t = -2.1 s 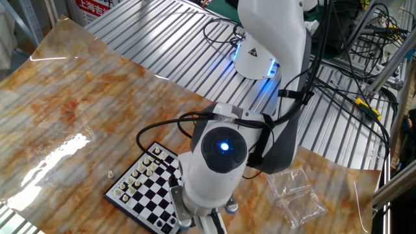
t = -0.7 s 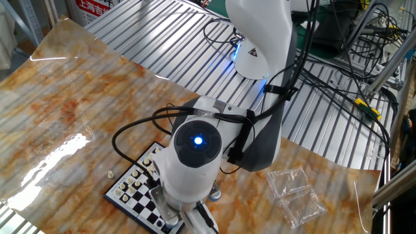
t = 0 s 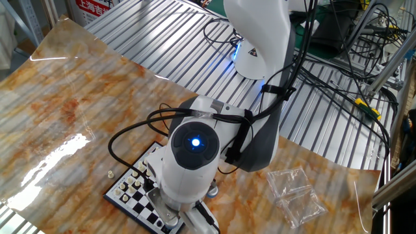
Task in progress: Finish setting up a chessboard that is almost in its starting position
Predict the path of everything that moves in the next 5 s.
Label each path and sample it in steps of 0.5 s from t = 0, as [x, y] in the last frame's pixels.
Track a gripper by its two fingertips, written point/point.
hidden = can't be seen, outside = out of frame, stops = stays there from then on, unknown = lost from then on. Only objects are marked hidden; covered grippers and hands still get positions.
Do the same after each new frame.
gripper: [176, 214]/[176, 214] [176, 214]/[176, 215] [176, 215]/[176, 215] [176, 215]/[176, 215] [176, 215]/[176, 215] [176, 211]/[176, 212] [175, 207]/[175, 207] [172, 205]/[172, 205] [170, 205]/[171, 205] [170, 207]/[170, 208] [169, 208]/[169, 208]

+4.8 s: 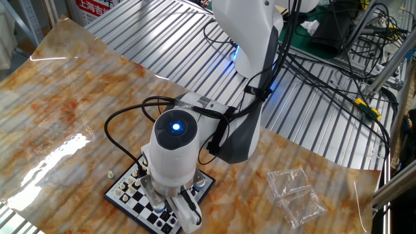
gripper: [170, 207]/[170, 208] [169, 207]/[170, 207] [170, 208]/[170, 208] [170, 207]/[171, 207] [171, 206]/[171, 207] [171, 207]/[171, 207] [171, 208]/[171, 208] [170, 208]/[170, 209] [170, 208]/[170, 209] [170, 208]/[170, 209] [164, 195]/[178, 222]

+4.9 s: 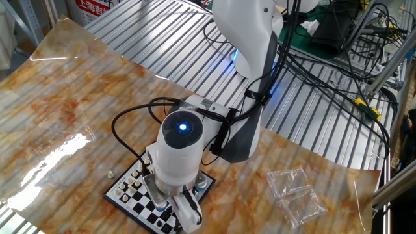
gripper: [165, 197]/[177, 220] [165, 186]/[180, 214] [169, 175]/[183, 205] [170, 174]/[185, 203] [168, 175]/[184, 204] [168, 175]/[184, 204] [168, 175]/[184, 204] [168, 175]/[184, 204] [165, 193]/[165, 193] [136, 193]/[136, 193] [129, 195]/[129, 195]

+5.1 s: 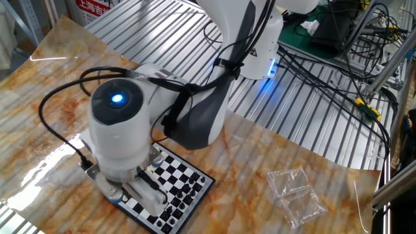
gripper: [129, 195]/[129, 195] [129, 195]/[129, 195] [128, 196]/[128, 196] [128, 195]/[128, 195] [123, 185]/[123, 185] [119, 177]/[119, 177] [116, 171]/[116, 171] stops

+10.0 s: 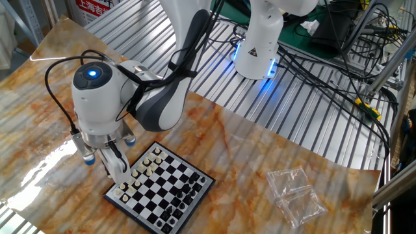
gripper: [110, 172]/[110, 172] [110, 172]/[110, 172] [111, 172]/[111, 172] [111, 172]/[111, 172] [111, 172]/[111, 172] [111, 172]/[111, 172] [104, 160]/[117, 183] stops

